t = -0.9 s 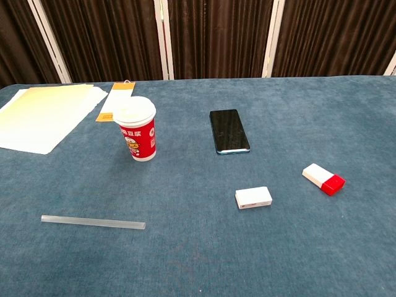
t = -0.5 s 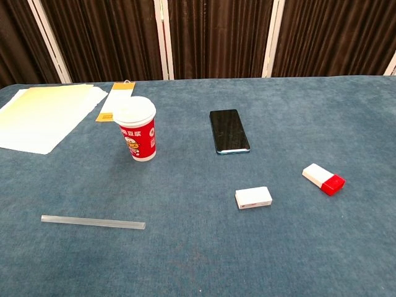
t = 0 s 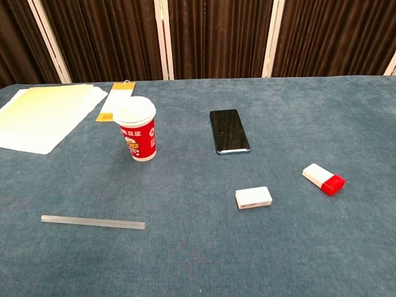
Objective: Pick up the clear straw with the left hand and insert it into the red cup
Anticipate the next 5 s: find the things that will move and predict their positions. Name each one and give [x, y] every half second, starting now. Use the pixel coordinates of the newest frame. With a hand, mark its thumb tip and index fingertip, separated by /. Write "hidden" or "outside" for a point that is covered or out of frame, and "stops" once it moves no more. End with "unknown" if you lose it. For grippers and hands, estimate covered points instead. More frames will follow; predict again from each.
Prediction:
clear plastic straw: [93, 222] [93, 222] [93, 222] [93, 222] [93, 222] [99, 221] [101, 219] [97, 192] [101, 98] [108, 35] [133, 51]
left robot hand: outside outside [0, 197]/[0, 182] [23, 213]/[31, 199] [61, 223]/[70, 212] [95, 222]/[102, 211] [104, 225]/[109, 214] [98, 198]/[101, 191] [105, 104]/[103, 95] [116, 34]/[112, 27] [139, 51]/[135, 45]

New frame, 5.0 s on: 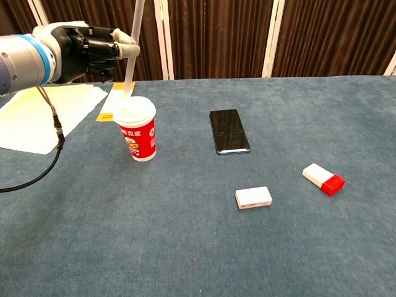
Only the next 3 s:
clear plastic straw: [133, 51] [137, 55] [135, 59] [132, 62] [129, 65] [127, 100] [128, 121]
left robot hand: [139, 51]/[135, 45] [143, 58]/[139, 51] [140, 62]/[136, 55] [137, 65]/[133, 59] [134, 68]/[130, 62] [131, 77]/[128, 68] [122, 73]/[120, 60]

